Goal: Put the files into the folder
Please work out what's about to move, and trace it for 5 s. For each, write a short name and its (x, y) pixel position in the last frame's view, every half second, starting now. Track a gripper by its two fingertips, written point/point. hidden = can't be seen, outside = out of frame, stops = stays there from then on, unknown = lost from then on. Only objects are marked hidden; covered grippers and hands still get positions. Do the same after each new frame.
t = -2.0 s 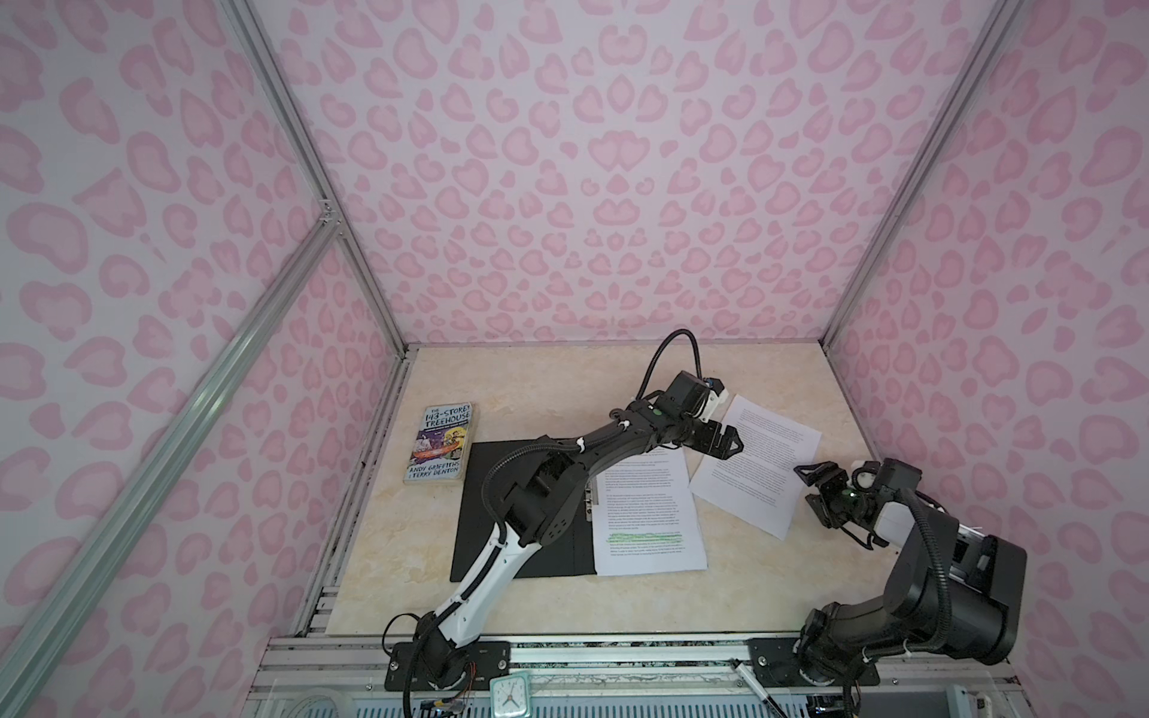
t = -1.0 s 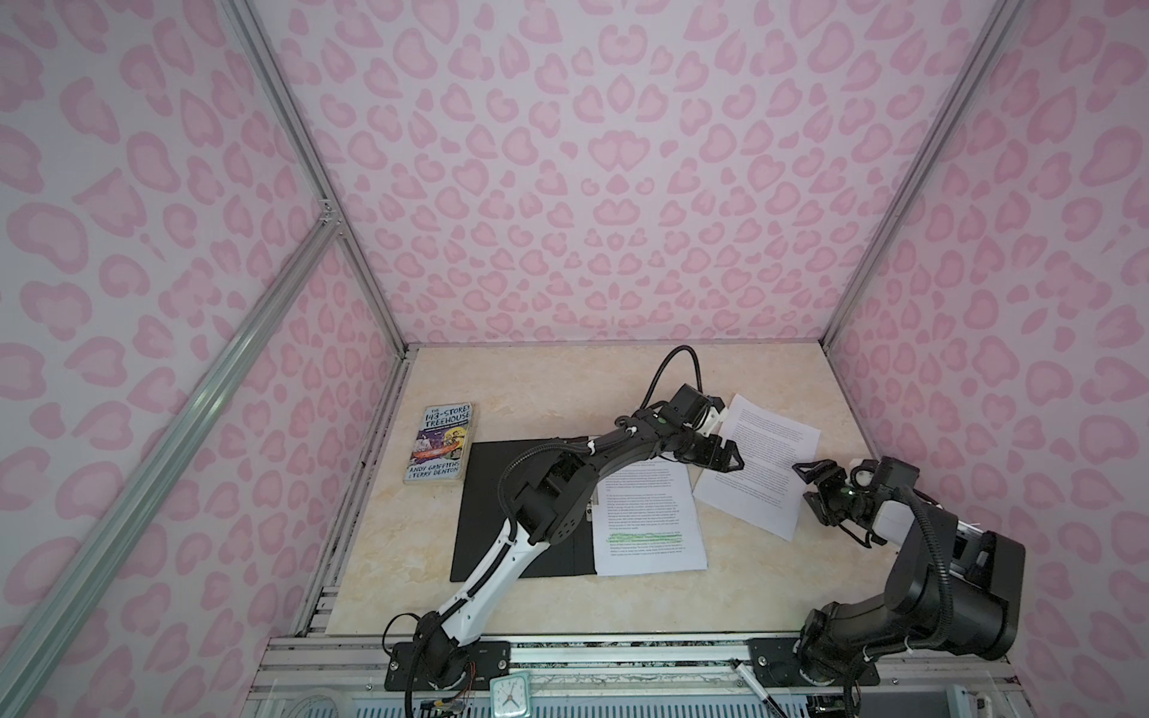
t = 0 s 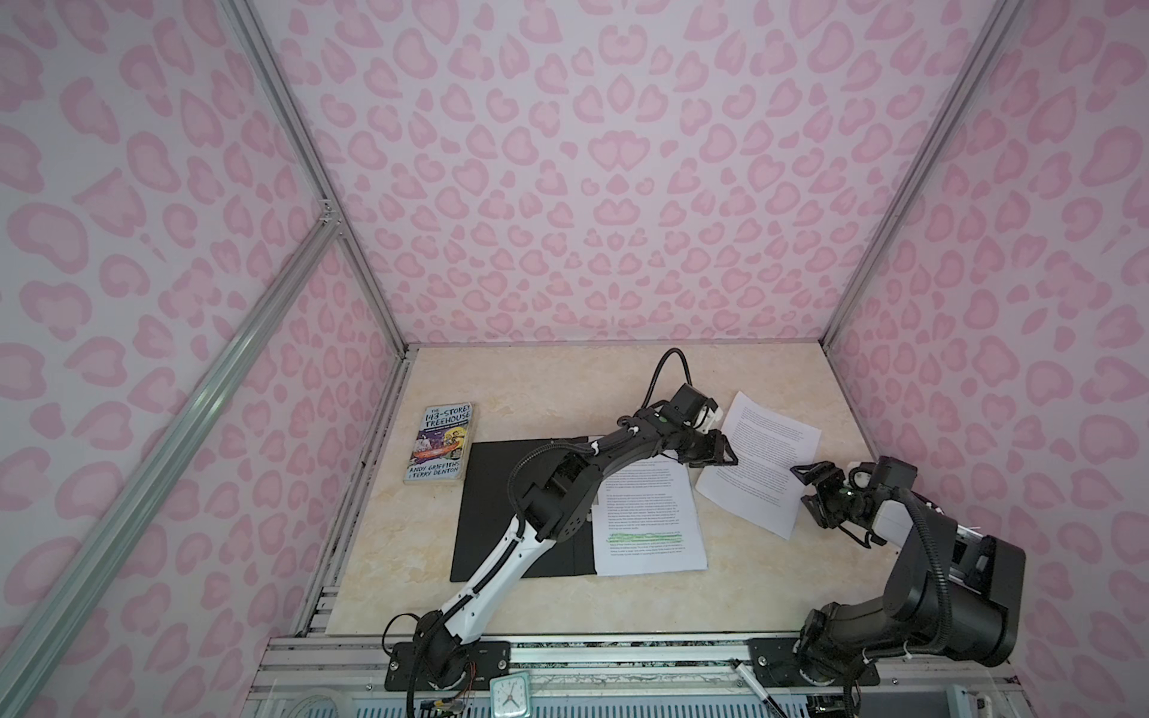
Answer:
white printed paper sheet: (758, 463) (759, 445) (753, 437) (744, 446) (734, 427) (721, 405) (678, 394) (619, 378) (539, 341) (550, 351) (607, 377)
robot's left gripper: (723, 463)/(739, 461) (742, 440)/(743, 440) (730, 438)/(730, 438) (712, 452)/(713, 452) (706, 436)/(707, 437) (703, 412)/(704, 412) (653, 398)/(654, 398) (598, 393)/(599, 393) (535, 346)/(536, 346) (528, 314)/(529, 314) (595, 347)/(595, 347)
robot's right gripper: (792, 470)/(802, 498) (798, 468)/(809, 498) (806, 449)/(823, 480) (787, 441)/(807, 470) (778, 441)/(798, 470) (773, 441)/(794, 468) (754, 439)/(776, 465) (732, 437)/(755, 460) (708, 437)/(732, 458) (696, 426)/(720, 445) (698, 405)/(719, 426)

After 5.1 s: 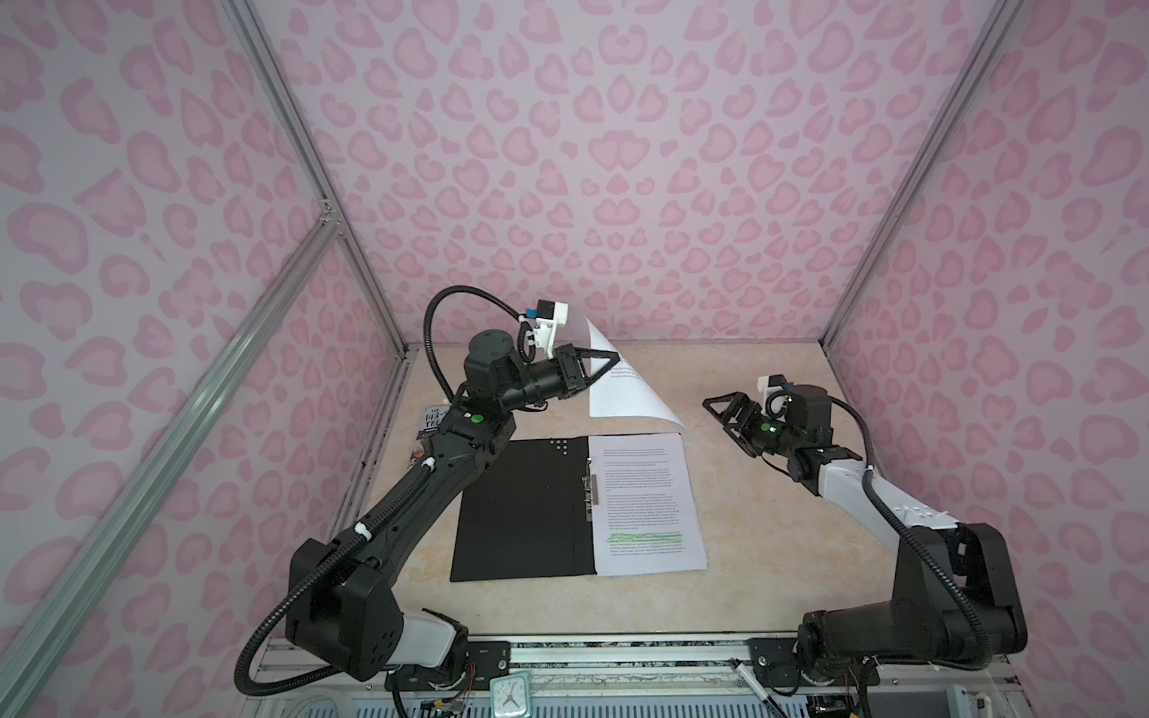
white printed paper sheet: (619, 382) (600, 453) (585, 497) (578, 499) (581, 495) (608, 488) (650, 499) stops
robot's left gripper: (617, 357)/(617, 357) (594, 444)/(595, 444) (549, 525)/(550, 524) (544, 523)/(545, 522) (545, 523)/(546, 522) (531, 489)/(561, 474) (528, 480)/(560, 471) (531, 483)/(563, 474) (532, 485)/(564, 475) (538, 494)/(569, 483) (561, 519)/(598, 512)
robot's right gripper: (705, 402)/(723, 425) (713, 420)/(732, 446) (648, 457)/(672, 473) (609, 481)/(630, 491) (602, 497)/(604, 498) (637, 477)/(638, 477) (682, 496)/(684, 496) (670, 492)/(671, 492) (664, 493)/(665, 493) (659, 492)/(679, 496) (682, 492)/(712, 502)

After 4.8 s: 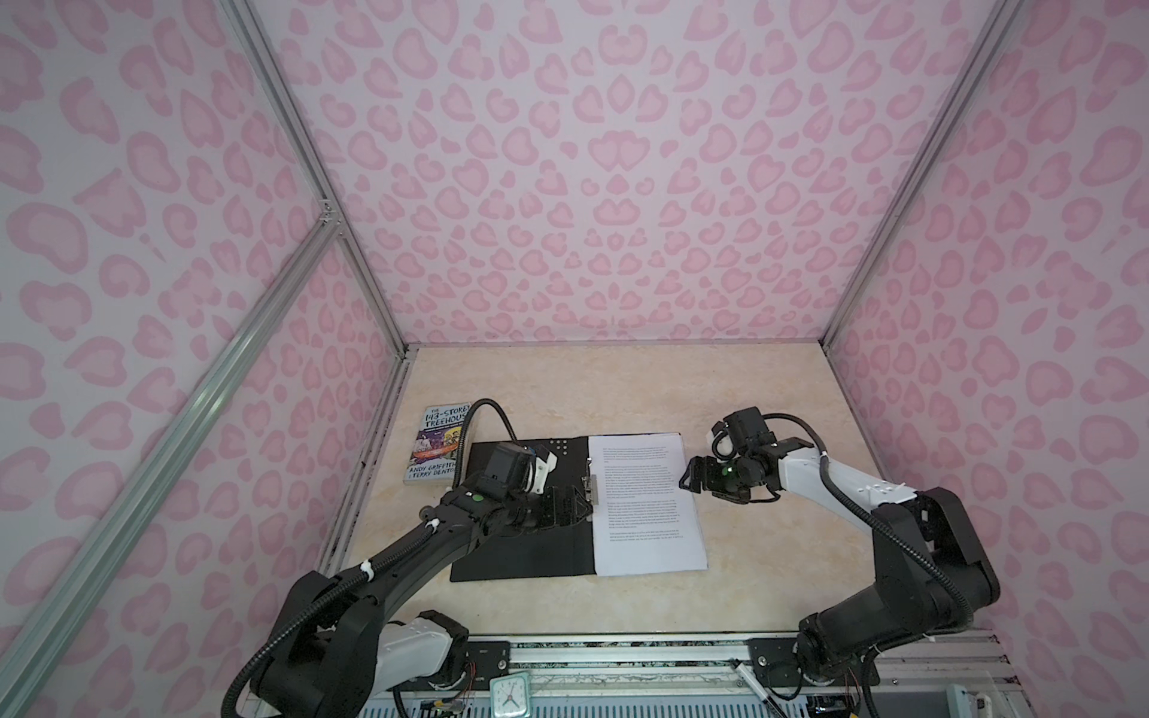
white printed paper sheet: (646, 503) (646, 503) (663, 488) (682, 470) stops
black folder with metal clip: (578, 506) (578, 506) (595, 499) (616, 490) (623, 483) stops
robot's left gripper: (556, 517)/(591, 509) (571, 519)/(608, 514) (595, 511)/(631, 507) (627, 487)/(662, 482) (612, 455)/(643, 445) (544, 493)/(572, 470) stops
robot's right gripper: (679, 485)/(710, 492) (678, 488)/(705, 500) (690, 479)/(714, 495) (720, 453)/(745, 472) (710, 438)/(738, 453) (717, 436)/(744, 452) (700, 424)/(724, 441) (690, 426)/(715, 443) (692, 407)/(724, 422) (707, 469)/(740, 481) (722, 555)/(747, 560)

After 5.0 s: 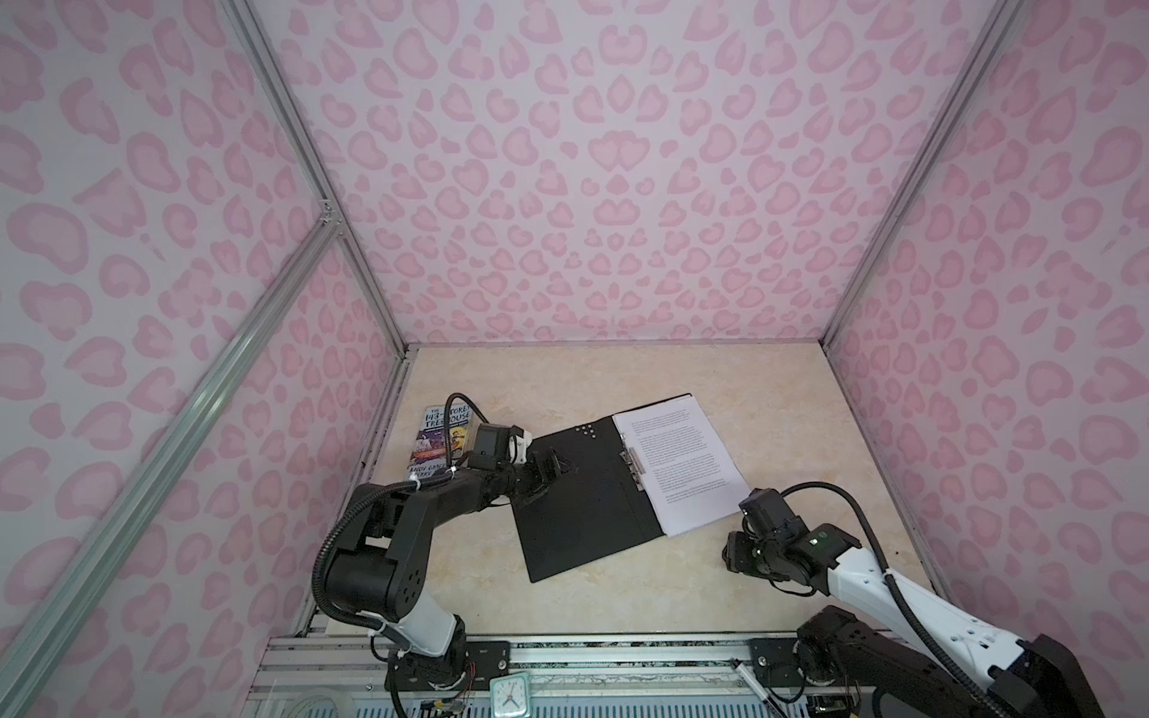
robot's right gripper: (722, 555)/(747, 560) (714, 534)/(734, 537) (702, 523)/(720, 523) (669, 495)/(703, 498) (611, 426)/(639, 429) (592, 427)/(614, 431) (597, 440)/(618, 445) (613, 434)/(635, 440) (633, 429)/(663, 452) (630, 449)/(635, 457) (628, 448)/(632, 457)

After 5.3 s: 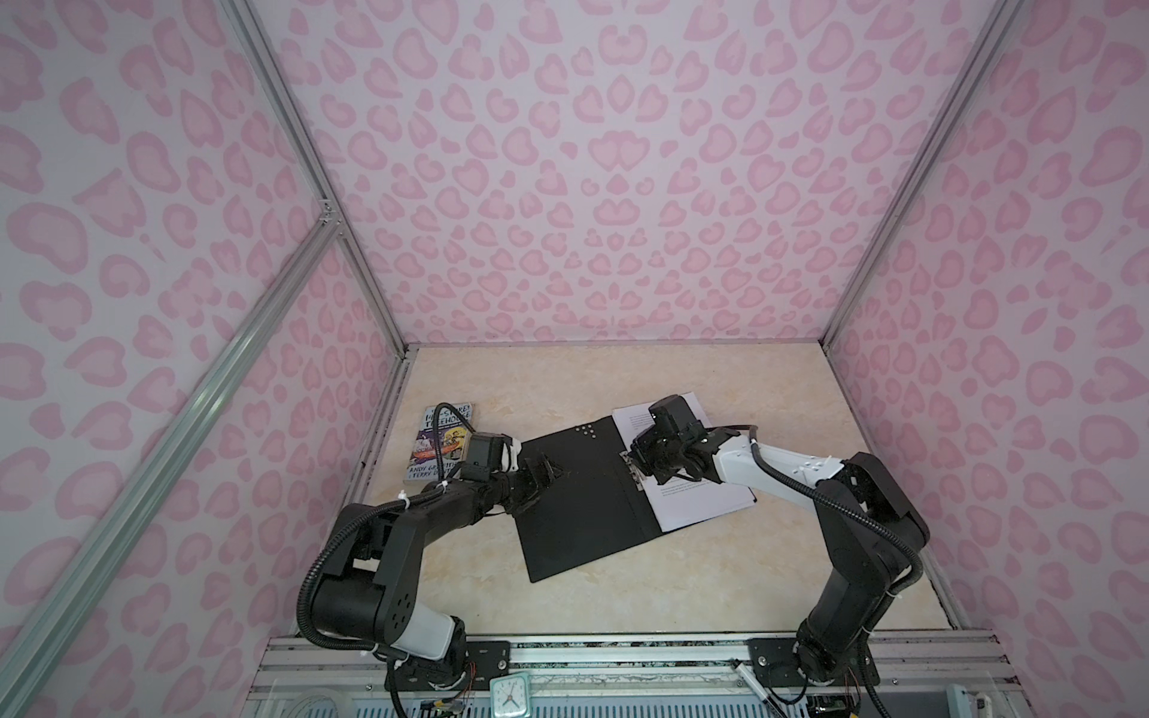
black folder with metal clip: (623, 483) (623, 483) (623, 485) (623, 484) (623, 484) (627, 487) (628, 488) (628, 488) (631, 481) (617, 475) (601, 470)
robot's left gripper: (539, 496)/(565, 473) (539, 496)/(565, 473) (537, 495)/(563, 471) (536, 494)/(562, 470) (537, 494)/(563, 471) (538, 492)/(564, 468) (526, 460)/(555, 439) (506, 540)/(541, 514) (525, 532)/(555, 507) (537, 486)/(561, 464) (513, 496)/(544, 472)
robot's right gripper: (629, 453)/(632, 459) (637, 467)/(637, 467) (644, 482)/(645, 483) (648, 490)/(649, 490) (648, 487)/(648, 487) (647, 491)/(650, 493) (661, 436)/(691, 453) (721, 459)/(754, 479) (710, 449)/(737, 466) (701, 453)/(726, 467) (684, 457)/(713, 466)

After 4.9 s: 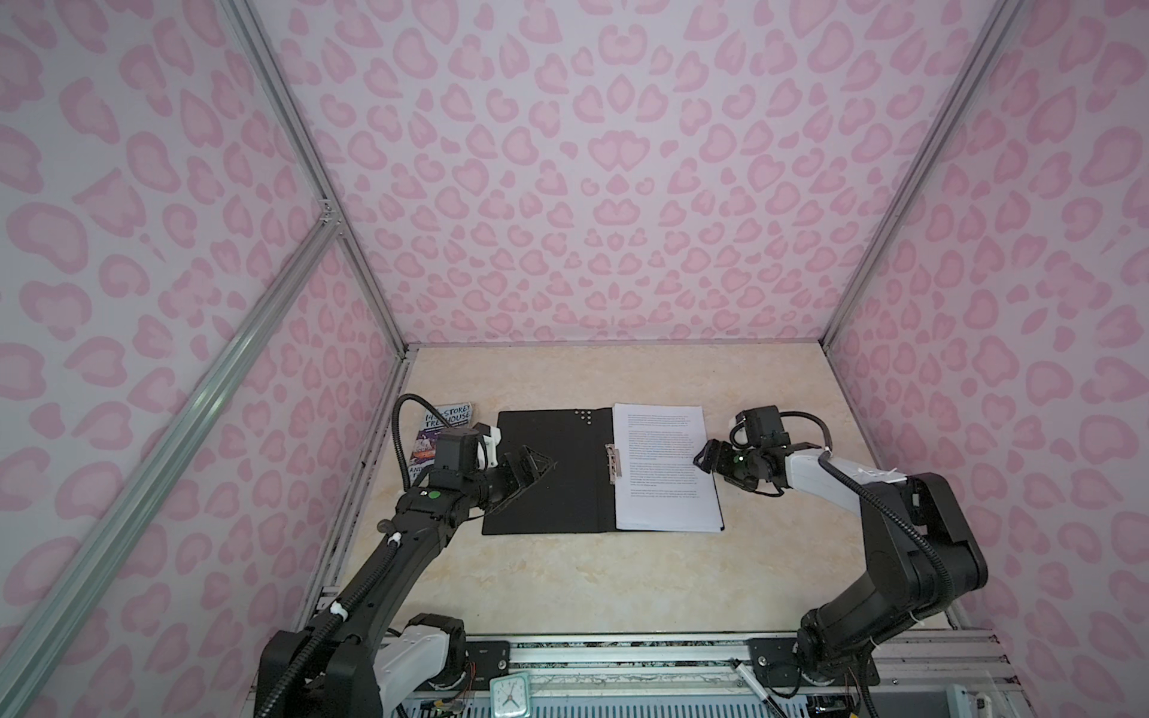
black folder with metal clip: (601, 470) (601, 470) (601, 470) (601, 470) (601, 470) (605, 467) (612, 470) (612, 469) (612, 467) (623, 467) (627, 467)
robot's left gripper: (523, 486)/(552, 462) (492, 505)/(525, 478) (490, 508)/(523, 482) (490, 510)/(523, 484) (492, 515)/(525, 489) (520, 541)/(547, 514) (539, 537)/(561, 508) (546, 522)/(564, 491) (543, 469)/(563, 448) (551, 457)/(574, 450) (567, 450)/(591, 448)
robot's right gripper: (694, 460)/(722, 473) (602, 450)/(624, 448) (601, 460)/(611, 459) (606, 463)/(611, 462) (607, 461)/(611, 461) (611, 456)/(613, 456) (620, 456)/(621, 457) (621, 461)/(622, 461) (615, 466)/(616, 466) (596, 470)/(600, 471) (581, 441)/(604, 449)

